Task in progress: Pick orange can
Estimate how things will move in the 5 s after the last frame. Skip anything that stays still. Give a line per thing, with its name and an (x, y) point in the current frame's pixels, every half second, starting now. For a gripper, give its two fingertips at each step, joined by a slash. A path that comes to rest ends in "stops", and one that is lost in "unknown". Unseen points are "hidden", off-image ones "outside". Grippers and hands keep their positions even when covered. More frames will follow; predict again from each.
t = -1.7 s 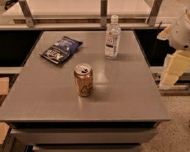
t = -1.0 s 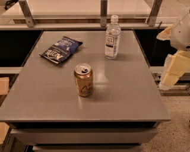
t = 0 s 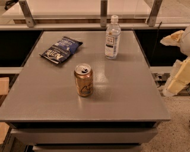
robot gripper: (161, 42)/(165, 94) (160, 44)/(164, 97) (158, 47)/(162, 100) (155, 49)/(159, 102) (150, 50)/(154, 104) (140, 52)/(146, 105) (134, 54)/(141, 105) (130, 55)/(138, 107) (126, 59)/(132, 110) (120, 62)/(124, 114) (114, 63)/(116, 117)

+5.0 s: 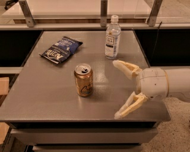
robot gripper: (114, 63)/(116, 117) (110, 63)/(110, 115) (104, 63)/(104, 113) (97, 62)/(97, 111) (91, 61)/(90, 109) (87, 61)/(87, 106) (80, 64)/(80, 98) (75, 67)/(75, 91) (76, 67)/(75, 89) (77, 67)/(76, 88) (80, 65)/(78, 86)

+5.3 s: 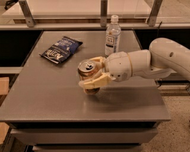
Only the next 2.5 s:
orange can: (89, 77) (90, 72) (90, 66) (90, 59) (90, 53) (90, 48)
robot gripper: (82, 63)/(80, 84) (82, 58)/(81, 79) (82, 51)/(80, 73) (81, 43)/(79, 66) (80, 37)/(78, 60) (80, 31)/(78, 54)

